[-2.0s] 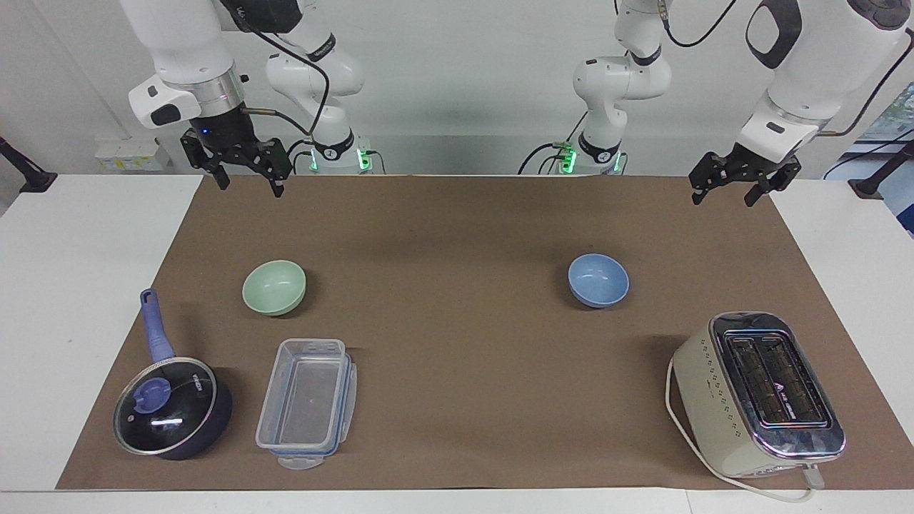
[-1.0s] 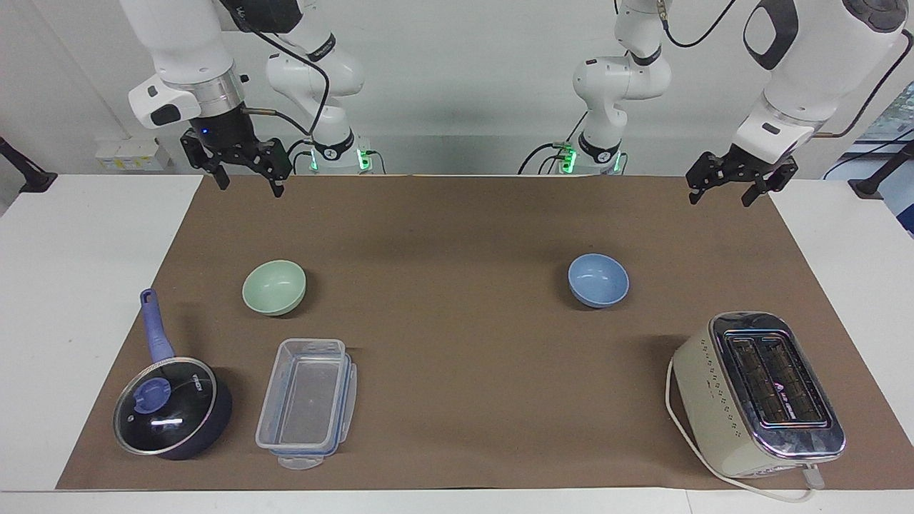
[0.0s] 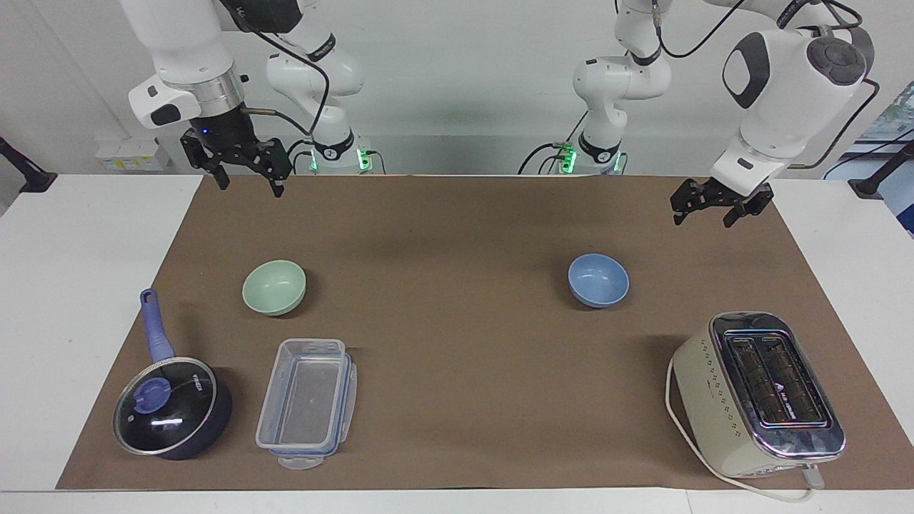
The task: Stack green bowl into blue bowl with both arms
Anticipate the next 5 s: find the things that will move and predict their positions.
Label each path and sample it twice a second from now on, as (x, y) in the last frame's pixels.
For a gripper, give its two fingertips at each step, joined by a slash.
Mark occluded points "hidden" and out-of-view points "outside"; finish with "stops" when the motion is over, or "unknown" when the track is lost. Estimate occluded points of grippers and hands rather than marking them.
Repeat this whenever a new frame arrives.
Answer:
blue bowl: (598, 281) (598, 281) (598, 281) (598, 281) (597, 281) (589, 281) (596, 278) (570, 269) (523, 259) (498, 257) (486, 260)
robot's left gripper: (684, 219)/(731, 220) (664, 235)/(708, 237) (635, 256)/(676, 257) (610, 274)/(648, 274) (598, 280)/(630, 281) (612, 284)/(615, 284) (625, 281)/(627, 281) (602, 275)/(604, 275) (552, 267)/(554, 267) (511, 263)/(514, 263) (503, 267)/(515, 269)

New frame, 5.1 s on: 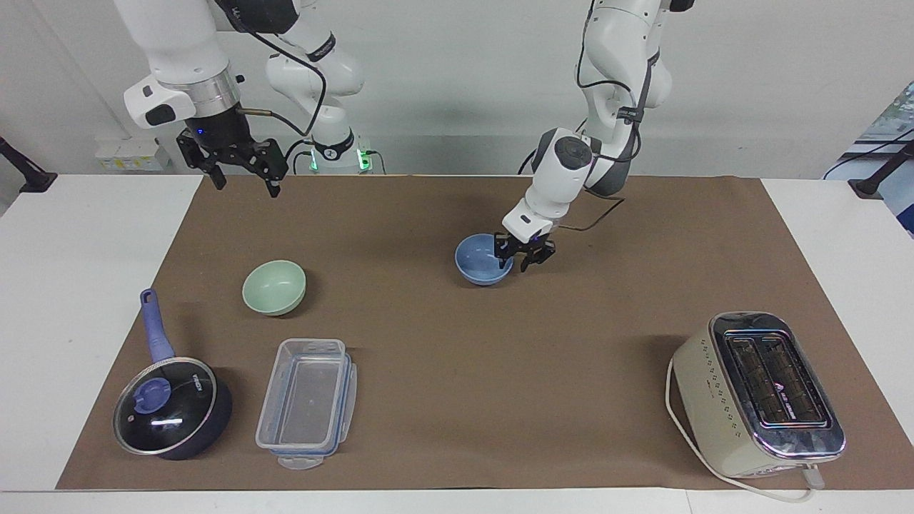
green bowl: (274, 288) (274, 288) (274, 288) (274, 288) (274, 288) (274, 288) (288, 282) (318, 266) (378, 247) (439, 237) (473, 235)
robot's left gripper: (503, 268)/(518, 270) (536, 281)/(571, 281) (614, 282)/(652, 283) (678, 251)/(721, 253) (700, 213)/(748, 215) stops
robot's right gripper: (224, 185)/(274, 193) (220, 185)/(270, 193) (195, 218)/(244, 225) (213, 282)/(255, 284) (232, 292)/(270, 294) (244, 296)/(263, 296) (254, 292)/(256, 292) (293, 267)/(294, 267) (357, 253)/(359, 253) (411, 238)/(412, 238) (443, 241)/(444, 240)

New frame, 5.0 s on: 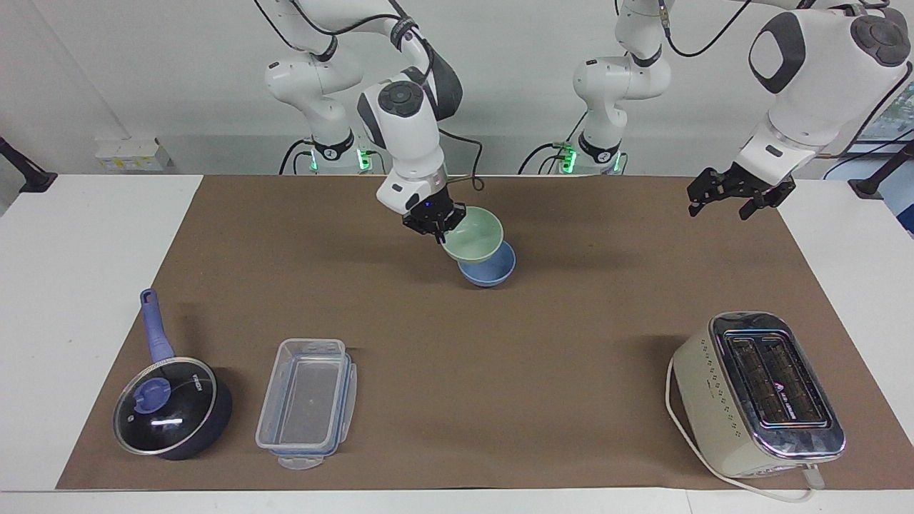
green bowl: (473, 234) (485, 248) stops
robot's right gripper: (441, 241)/(443, 240) (457, 254)/(459, 254) (458, 258)/(460, 257) (446, 257)/(474, 252) (397, 244)/(438, 242) (297, 238)/(341, 240) (231, 224)/(276, 230) (202, 202)/(251, 210) stops

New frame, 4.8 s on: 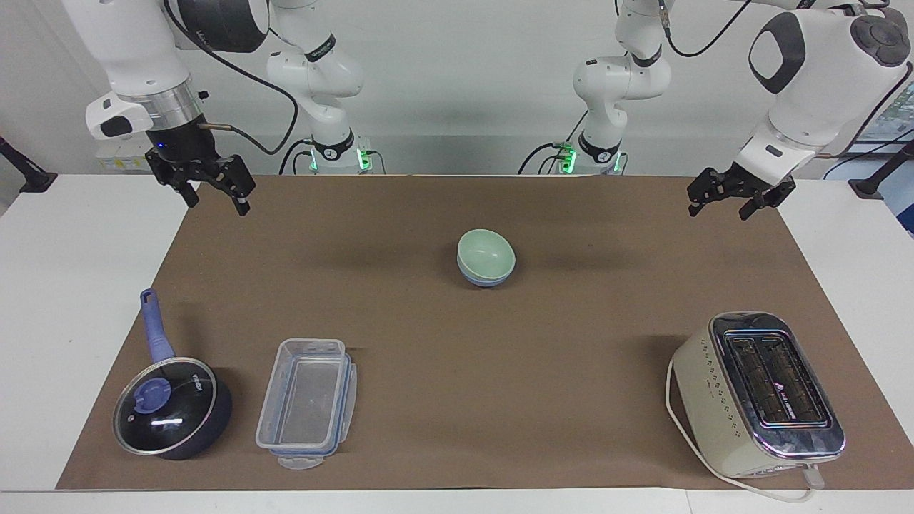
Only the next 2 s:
robot's right gripper: (196, 203)/(244, 211) (196, 203)/(243, 211) (205, 198)/(254, 205) (227, 197)/(276, 205) (229, 193)/(278, 202)

